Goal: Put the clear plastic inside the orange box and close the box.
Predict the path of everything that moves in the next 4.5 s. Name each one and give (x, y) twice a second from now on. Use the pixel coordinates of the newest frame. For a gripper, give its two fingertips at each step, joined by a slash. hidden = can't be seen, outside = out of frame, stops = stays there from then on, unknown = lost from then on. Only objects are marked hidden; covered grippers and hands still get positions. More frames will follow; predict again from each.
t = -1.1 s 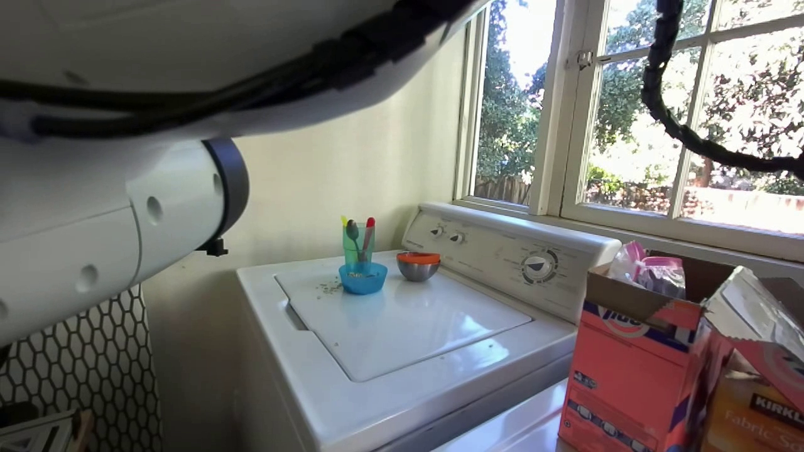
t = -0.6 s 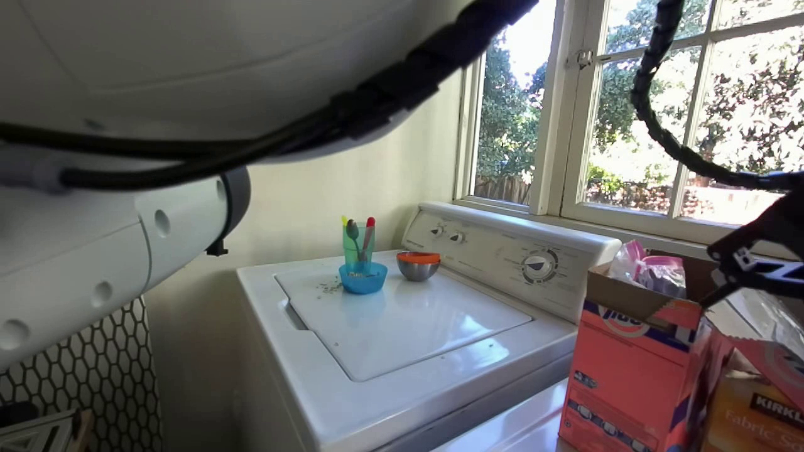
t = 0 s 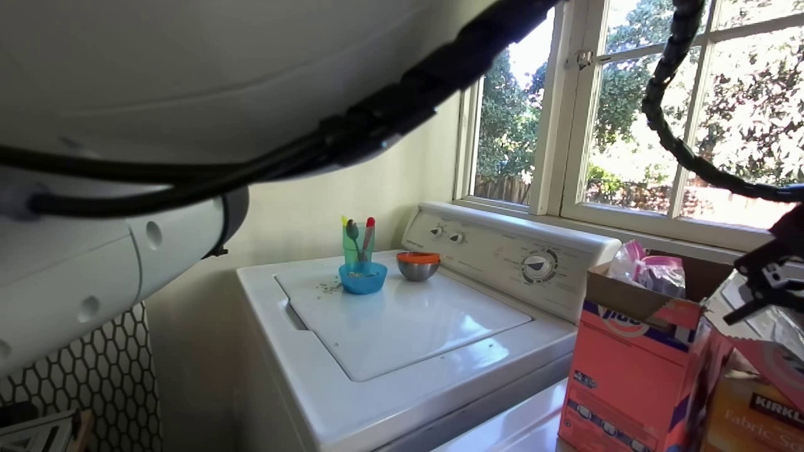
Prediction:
gripper: outside/(740, 325) outside/(744, 328) (790, 416)/(757, 312) outside (791, 247)/(766, 150) (670, 255)/(652, 174) (682, 289)/(650, 213) (685, 240)/(629, 174) (685, 156)/(601, 113) (719, 108)/(618, 86)

